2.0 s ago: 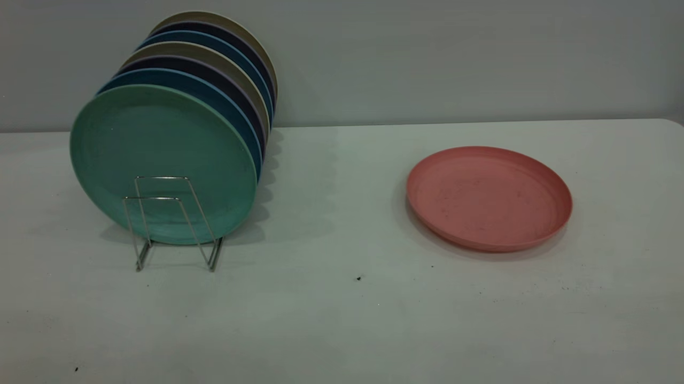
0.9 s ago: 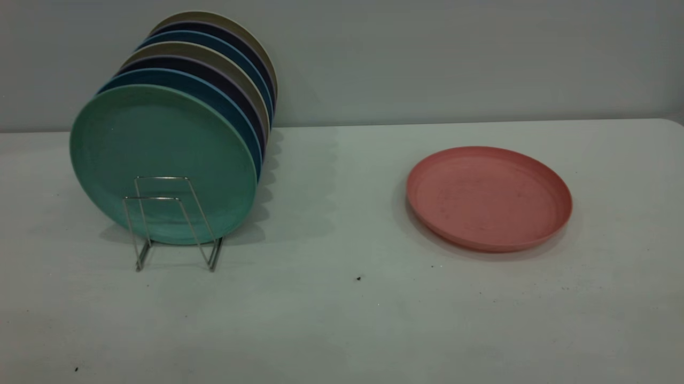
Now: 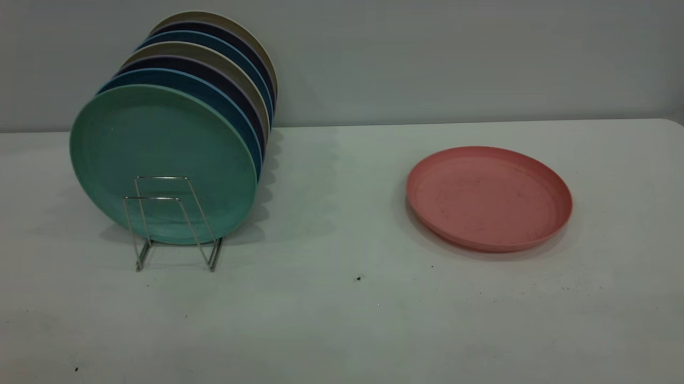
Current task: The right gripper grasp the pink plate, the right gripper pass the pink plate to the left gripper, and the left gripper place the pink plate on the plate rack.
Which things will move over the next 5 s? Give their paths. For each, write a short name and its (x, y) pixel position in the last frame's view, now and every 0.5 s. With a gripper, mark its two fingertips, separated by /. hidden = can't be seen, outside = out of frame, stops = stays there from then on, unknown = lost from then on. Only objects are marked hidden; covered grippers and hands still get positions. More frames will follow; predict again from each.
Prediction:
pink plate: (489, 198) (489, 198) (489, 198) (489, 198) (489, 198) (489, 198) (489, 198) (489, 198) (482, 198) (459, 185) (437, 171)
robot's left gripper: outside outside outside outside outside outside outside outside outside (20, 144)/(48, 122) (145, 156)/(167, 125)
robot's right gripper: outside outside outside (568, 89)/(598, 98) (560, 173)/(578, 190) (591, 179)/(612, 191) (575, 190)/(594, 203) (547, 200)/(566, 211) (547, 205)/(549, 206) (556, 190)/(556, 190) (521, 153)/(522, 154)

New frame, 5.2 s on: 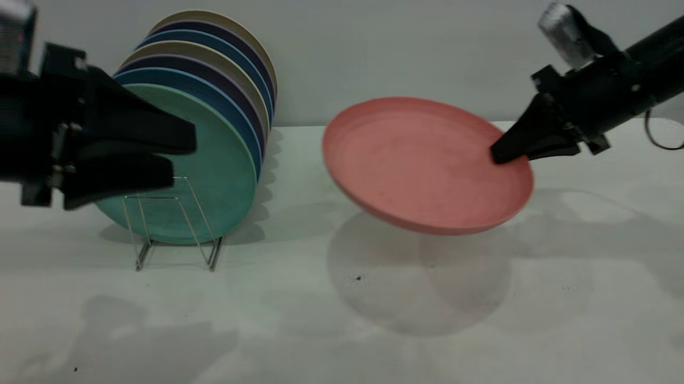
pink plate: (428, 165) (355, 192) (305, 209) (253, 208) (225, 226) (209, 247) (194, 264) (159, 226) (123, 172) (85, 100) (93, 87)
robot's left gripper: (174, 172)/(193, 139) (188, 193)/(204, 160) (188, 209)/(203, 183) (186, 212)/(202, 186) (187, 211)/(196, 197) (185, 218)/(190, 211) (164, 234)/(170, 231) (154, 163)/(157, 167) (102, 123)/(103, 130) (90, 43)/(88, 54) (119, 43)/(115, 55)
robot's right gripper: (497, 158)/(497, 158) (426, 175)/(427, 176) (384, 188)/(385, 188) (356, 180)/(357, 181) (321, 197)/(322, 198) (306, 187)/(321, 199) (382, 148)/(398, 170) (485, 198)/(495, 208) (546, 206)/(555, 208) (597, 216)/(614, 217) (596, 216)/(616, 217)

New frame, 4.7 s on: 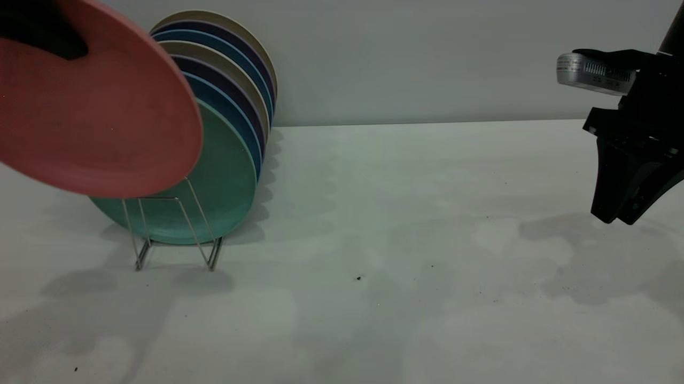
pink plate: (77, 91) (102, 84) (108, 102) (115, 126) (122, 149) (146, 175) (152, 183) stops
robot's left gripper: (91, 39)/(88, 50) (122, 37)/(119, 48) (130, 55)/(127, 66) (141, 86)/(138, 96) (149, 103)/(146, 114) (152, 89)/(143, 120) (128, 14)/(124, 50) (27, 4)/outside outside outside outside
robot's right gripper: (596, 216)/(615, 217) (596, 216)/(615, 217) (596, 216)/(615, 217) (596, 216)/(615, 217) (596, 215)/(615, 217) (596, 215)/(615, 217) (594, 210)/(613, 212) (637, 118)/(660, 118) outside outside outside

